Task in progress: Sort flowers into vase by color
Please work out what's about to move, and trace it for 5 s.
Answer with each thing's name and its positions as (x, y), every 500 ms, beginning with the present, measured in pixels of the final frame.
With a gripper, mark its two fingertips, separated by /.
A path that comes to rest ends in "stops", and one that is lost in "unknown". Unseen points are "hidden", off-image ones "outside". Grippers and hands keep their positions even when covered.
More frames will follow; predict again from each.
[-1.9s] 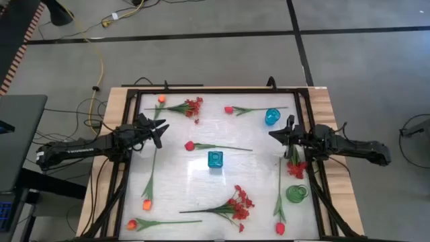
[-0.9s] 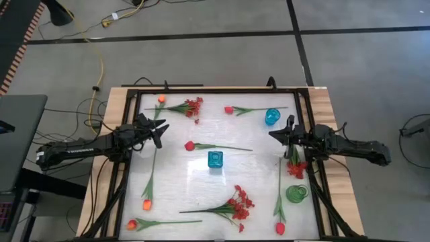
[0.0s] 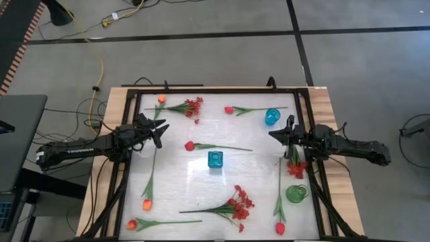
robot's left gripper: (167, 121)/(170, 125) (170, 129)/(172, 131) (171, 132)/(173, 132) (168, 118)/(170, 121) (195, 118)/(196, 123) (203, 114)/(204, 121) (196, 115)/(198, 125) (195, 116)/(197, 125) (189, 120)/(191, 129) (188, 116)/(190, 126) (184, 115)/(187, 123)
robot's right gripper: (268, 134)/(268, 132) (268, 134)/(268, 132) (269, 133)/(269, 132) (272, 125)/(272, 123) (259, 123)/(260, 121) (255, 135)/(256, 129) (263, 172)/(256, 163) (250, 166)/(245, 157) (235, 154)/(235, 146) (230, 151)/(231, 144) (234, 151)/(234, 150)

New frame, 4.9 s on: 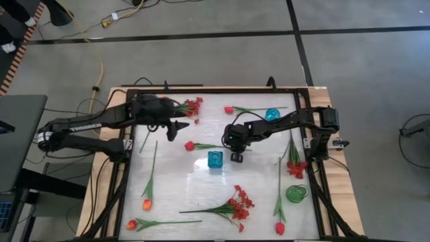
red tulip: (215, 147) (215, 139) (212, 120) (203, 107) (197, 99) (197, 101) (197, 104) (196, 100) stops
robot's left gripper: (186, 116)/(189, 124) (180, 112)/(183, 119) (180, 114)/(183, 121) (186, 118)/(188, 124) (195, 111)/(197, 116) (212, 106)/(214, 112) (214, 118)/(213, 124) (205, 111)/(204, 119) (205, 104)/(205, 112) (205, 105)/(205, 108) (205, 107)/(205, 107)
robot's right gripper: (234, 151)/(234, 148) (231, 144)/(231, 144) (230, 129)/(230, 129) (221, 122)/(221, 122) (211, 118)/(211, 117) (211, 119)/(211, 119) (211, 119)/(211, 119) (210, 118)/(210, 117) stops

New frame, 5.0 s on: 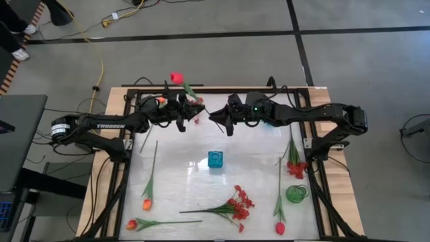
red tulip: (195, 98) (194, 101) (188, 118) (196, 124) (205, 131) (208, 138) (210, 143) (212, 149) (207, 154) (203, 158) (203, 160)
robot's left gripper: (205, 107)/(205, 107) (204, 111)/(204, 111) (192, 127)/(192, 127) (198, 130)/(198, 130) (212, 140)/(212, 140) (210, 140)/(210, 140) (210, 145)/(210, 145) (215, 155)/(215, 156) (204, 157)/(204, 165) (179, 151)/(178, 159) (176, 129)/(175, 139)
robot's right gripper: (209, 118)/(210, 115) (209, 129)/(210, 120) (217, 142)/(219, 136) (241, 152)/(243, 141) (252, 151)/(253, 139) (249, 147)/(251, 135) stops

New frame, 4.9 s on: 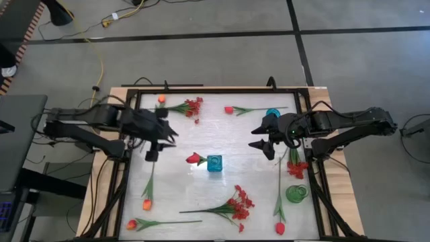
red tulip: (253, 110) (253, 110) (253, 110) (253, 110) (253, 110) (253, 110) (252, 109) (251, 108) (251, 108) (252, 105) (249, 99)
robot's left gripper: (178, 135)/(176, 145) (183, 111)/(182, 121) (215, 91)/(216, 100) (248, 95)/(249, 103) (247, 101)/(249, 107) (235, 106)/(235, 112) (231, 105)/(231, 111) (230, 107)/(230, 113) (229, 109)/(229, 112) (231, 105)/(232, 107) (228, 99)/(228, 101)
robot's right gripper: (249, 145)/(252, 133) (248, 140)/(252, 130) (247, 141)/(253, 134) (256, 140)/(261, 128) (259, 128)/(263, 117) (255, 119)/(260, 109) stops

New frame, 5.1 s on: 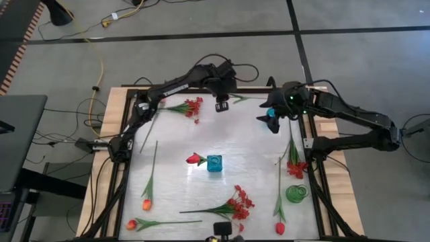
red tulip: (249, 98) (243, 90) (240, 94) (240, 99) (240, 101) (238, 103) (237, 98) (239, 89) (237, 88) (230, 90) (224, 93)
robot's left gripper: (226, 97)/(227, 99) (217, 89)/(217, 91) (213, 93)/(213, 96) (213, 97)/(213, 99) (213, 98)/(213, 100) (212, 89)/(211, 97) (201, 70)/(200, 78) (206, 67)/(206, 74) (227, 94)/(226, 101) (227, 101)/(225, 109) (228, 101)/(227, 109)
robot's right gripper: (256, 118)/(260, 106) (252, 102)/(256, 89) (248, 101)/(251, 89) (245, 103)/(248, 94) (247, 99)/(247, 99) (245, 106)/(245, 105) (241, 107)/(241, 106) (242, 97)/(242, 96) (238, 106)/(237, 105) (228, 110)/(228, 109) (223, 111)/(223, 110)

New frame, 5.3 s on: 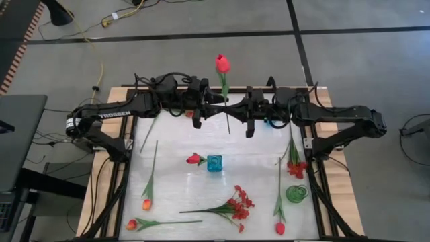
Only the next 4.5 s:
red tulip: (225, 91) (226, 88) (225, 89) (210, 92) (204, 105) (210, 115) (215, 123) (217, 130) (218, 139) (216, 143)
robot's left gripper: (228, 100)/(228, 107) (228, 102)/(228, 102) (228, 103)/(228, 103) (211, 106)/(211, 106) (209, 118)/(209, 118) (213, 129)/(213, 129) (217, 134)/(217, 134) (217, 140)/(217, 140) (215, 150)/(215, 150) (215, 151)/(215, 152)
robot's right gripper: (222, 110)/(223, 109) (223, 108)/(223, 107) (223, 112)/(223, 105) (228, 124)/(227, 111) (231, 140)/(230, 127) (231, 140)/(230, 127) (231, 140)/(230, 127) (234, 145)/(233, 131) (242, 161)/(238, 145) (243, 163)/(238, 147)

